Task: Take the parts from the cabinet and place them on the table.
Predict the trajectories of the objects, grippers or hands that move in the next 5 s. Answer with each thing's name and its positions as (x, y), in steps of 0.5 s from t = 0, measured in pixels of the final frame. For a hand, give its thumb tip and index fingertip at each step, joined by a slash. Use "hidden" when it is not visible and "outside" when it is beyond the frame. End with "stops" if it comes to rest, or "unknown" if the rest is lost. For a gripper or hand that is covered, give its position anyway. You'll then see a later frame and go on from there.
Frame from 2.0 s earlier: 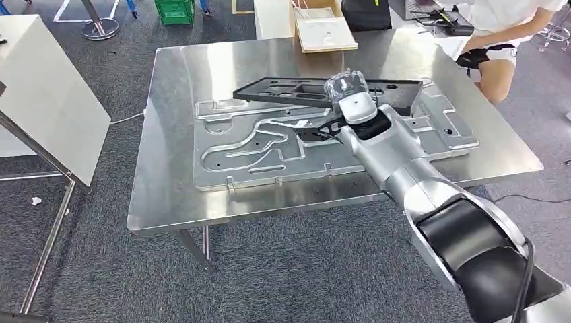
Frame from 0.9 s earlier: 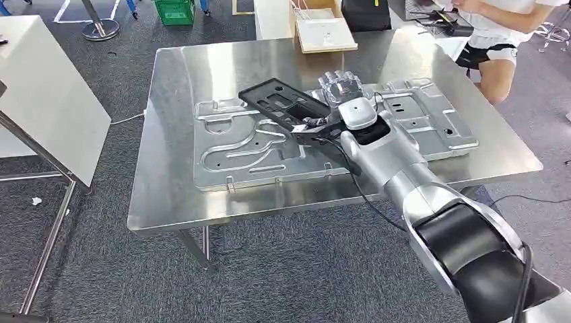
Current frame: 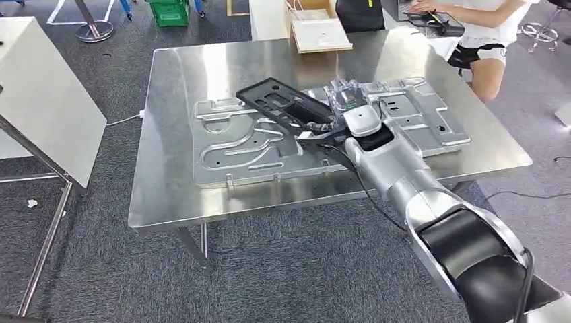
long black plastic panel: (300, 119) (280, 109) (281, 96) (272, 79) (276, 63) (275, 44) (277, 32) (277, 22) (279, 11) stops
silver robot hand: (307, 126)/(326, 88) (318, 128)/(333, 90) (317, 129)/(334, 92) (320, 126)/(336, 90) (317, 127)/(332, 87) (317, 125)/(333, 87) (316, 123)/(333, 86) (314, 122)/(331, 83) (313, 122)/(330, 85) (315, 123)/(332, 86) (319, 124)/(335, 88)

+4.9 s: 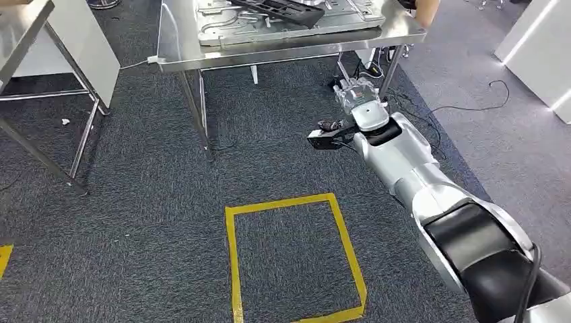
long black plastic panel: (276, 6) (300, 7) (352, 13) (404, 20) (466, 37) (538, 59) hidden hidden hidden hidden hidden
robot's right hand: (340, 96) (344, 98) (343, 98) (347, 99) (345, 99) (348, 100) (347, 99) (350, 102) (347, 101) stops

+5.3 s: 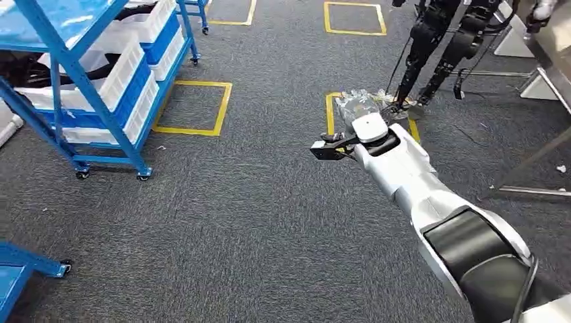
silver robot hand: (321, 137)/(336, 100) (328, 140)/(344, 104) (335, 144)/(352, 108) (342, 145)/(359, 109) (339, 147)/(354, 110) (337, 147)/(352, 110) (336, 146)/(351, 110) (335, 147)/(349, 109) (330, 165)/(345, 129) (327, 206)/(346, 182) (336, 253)/(354, 239)

